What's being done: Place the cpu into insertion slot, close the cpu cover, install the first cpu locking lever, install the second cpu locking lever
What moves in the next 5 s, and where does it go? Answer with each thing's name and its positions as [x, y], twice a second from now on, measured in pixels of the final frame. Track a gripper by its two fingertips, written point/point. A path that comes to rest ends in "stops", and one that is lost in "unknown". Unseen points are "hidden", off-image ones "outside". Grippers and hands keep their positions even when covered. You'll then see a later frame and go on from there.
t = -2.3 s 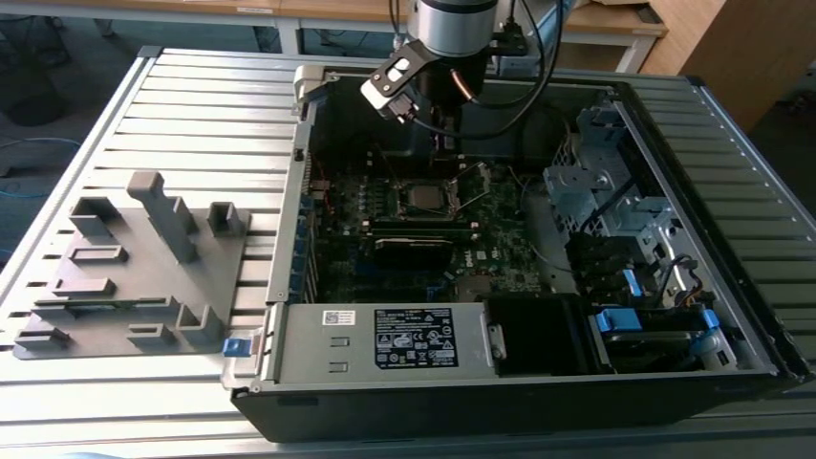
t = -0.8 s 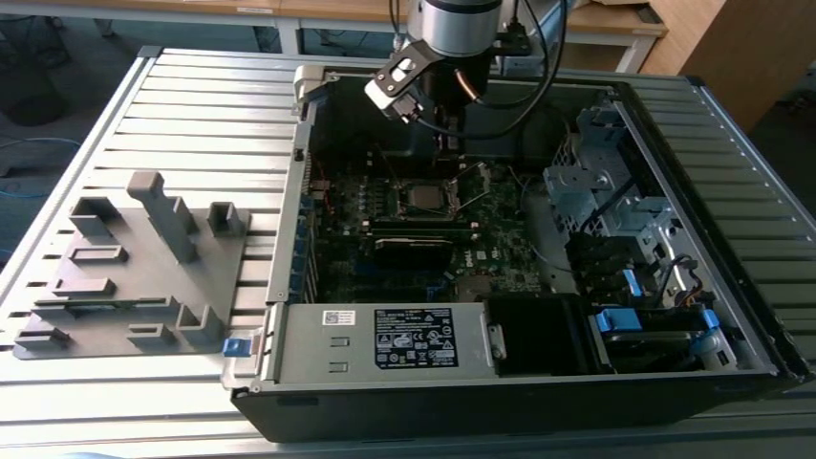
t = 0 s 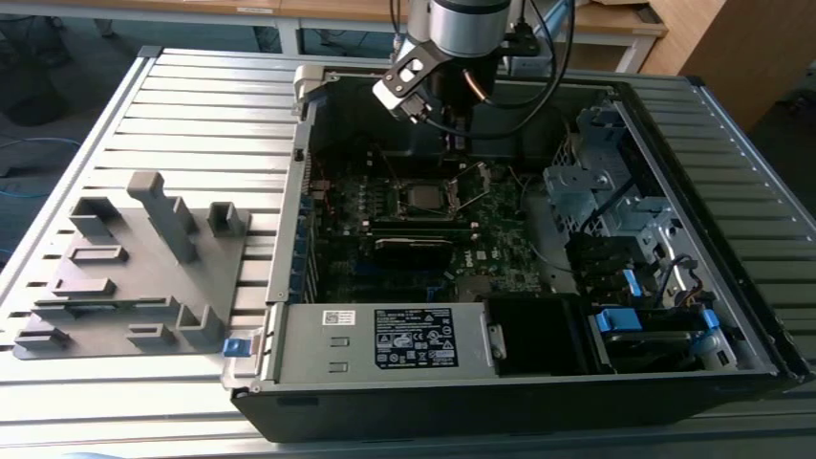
gripper: [452, 172]/[452, 171] [458, 172]/[458, 171] [464, 171]/[464, 171] [471, 171]/[471, 171] [477, 171]/[477, 171] [480, 171]/[480, 171] [480, 171]/[480, 171] [485, 171]/[485, 171] [491, 171]/[491, 171] [498, 171]/[498, 170] [504, 171]/[504, 170]

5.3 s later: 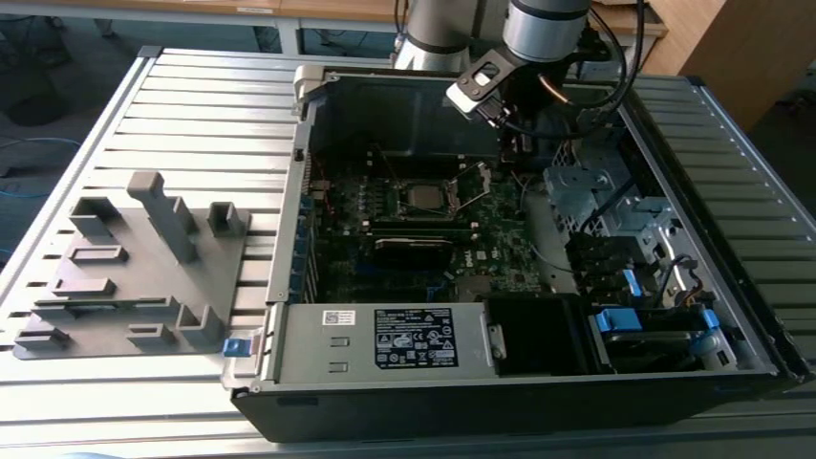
gripper: [505, 171]/[505, 170] [505, 171]/[505, 170] [504, 173]/[504, 172] [504, 176]/[504, 175] [503, 179]/[503, 178] [502, 181]/[502, 181] [502, 181]/[502, 181] [502, 181]/[502, 181] [496, 182]/[496, 181] [488, 182]/[488, 181] [480, 182]/[480, 182]

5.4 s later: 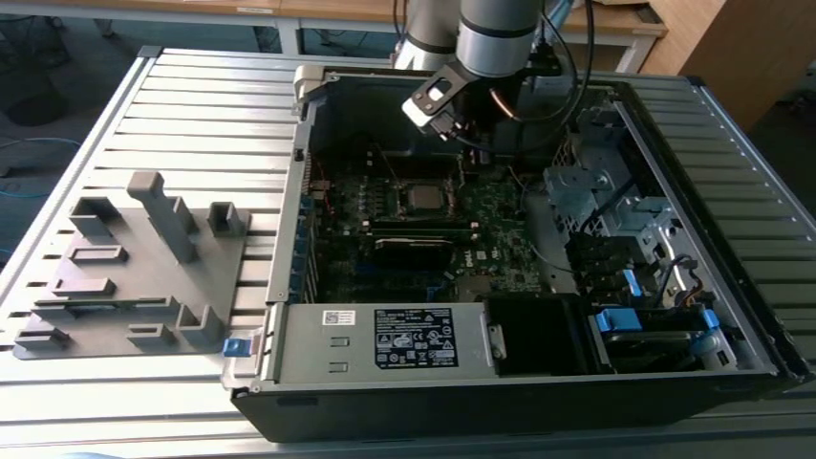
metal CPU socket cover: [450, 186] [441, 191] [431, 195] stops
CPU locking lever: [460, 170] [456, 171] [451, 172] [449, 172] [448, 172] [446, 172] [441, 174] [436, 175] stops
gripper: [473, 182]/[473, 182] [463, 182]/[463, 182] [460, 183]/[460, 182] [459, 183]/[459, 182] [457, 183]/[457, 183] [457, 183]/[457, 183] [449, 184]/[449, 184] [439, 185]/[439, 185] stops

